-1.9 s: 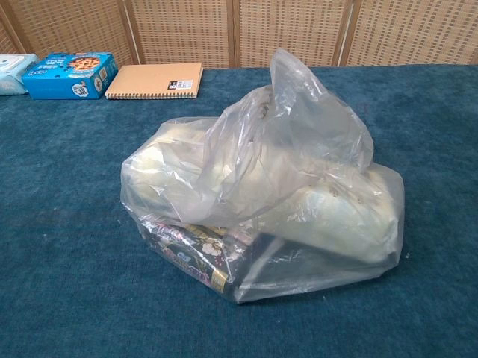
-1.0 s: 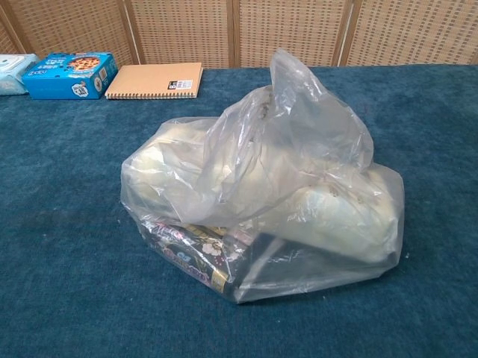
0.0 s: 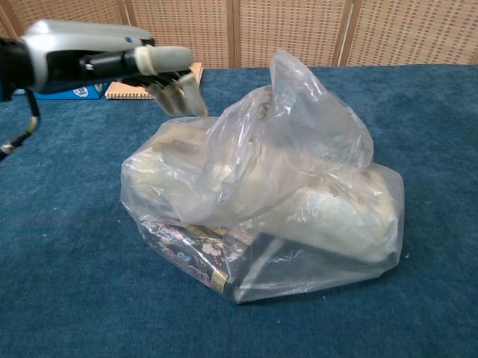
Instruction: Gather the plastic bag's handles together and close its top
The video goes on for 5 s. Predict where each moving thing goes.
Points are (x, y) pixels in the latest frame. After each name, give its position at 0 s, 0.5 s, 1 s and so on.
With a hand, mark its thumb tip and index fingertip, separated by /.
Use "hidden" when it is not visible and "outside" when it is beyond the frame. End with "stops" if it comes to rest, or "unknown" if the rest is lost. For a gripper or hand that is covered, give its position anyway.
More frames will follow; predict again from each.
translucent plastic bag with packages: (265, 194) (265, 194) (266, 195) (267, 190) (267, 182) (264, 166) (266, 154) (270, 166) (267, 166) (266, 163) (265, 154)
left robot hand: (190, 57)/(203, 114) (254, 90)/(252, 139) (305, 104)/(285, 152) (271, 40)/(277, 108) (213, 0)/(256, 58) (127, 0)/(208, 0) (87, 0)/(185, 1) (108, 0)/(217, 11) (136, 0)/(221, 4) (147, 0)/(216, 0) (129, 0)/(197, 0)

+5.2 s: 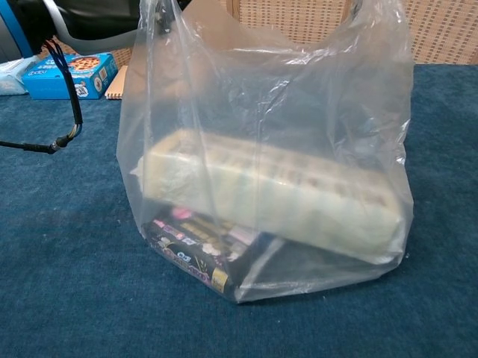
translucent plastic bag with packages: (265, 151) (264, 148) (258, 145) (249, 147) (249, 154) (249, 156) (255, 146) (258, 147) (261, 148) stops
left robot hand: (119, 0)/(188, 0) (101, 0)/(168, 0) (78, 0)/(149, 0) (86, 0)/(153, 0) (136, 0)/(197, 0) (153, 0)/(209, 0) outside outside outside outside outside
right robot hand: outside outside outside outside outside outside outside outside outside (418, 51)/(417, 0) (360, 62)/(353, 0)

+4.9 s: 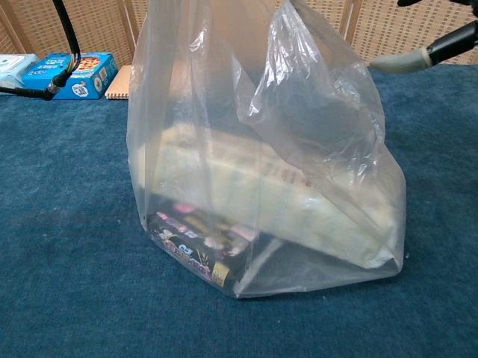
translucent plastic bag with packages: (260, 150) (261, 150) (261, 148) (265, 146) (268, 142) (272, 137) (278, 133) (285, 131) (291, 132) (290, 134) (285, 135)
right robot hand: (370, 64)/(362, 0) (320, 52)/(317, 0) (291, 9)/(295, 0) outside outside outside outside outside outside outside outside

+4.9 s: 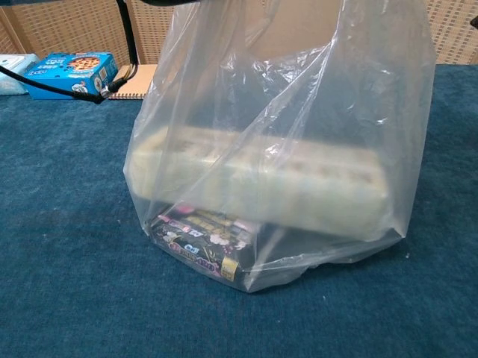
translucent plastic bag with packages: (285, 135) (285, 136) (293, 134) (283, 135) (276, 134) (273, 129) (270, 127) (267, 125) (265, 120) (267, 109) (269, 103)
left robot hand: outside (338, 0)/(329, 0) (360, 2)/(351, 0) outside outside outside outside outside outside outside outside

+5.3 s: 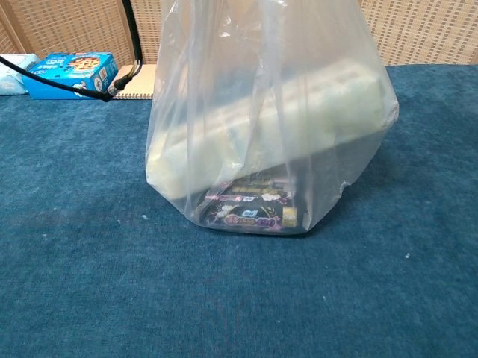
translucent plastic bag with packages: (268, 104) (262, 108) (264, 108) (269, 106) (273, 105) (271, 107) (277, 107) (273, 102) (256, 101) (251, 100) (246, 77)

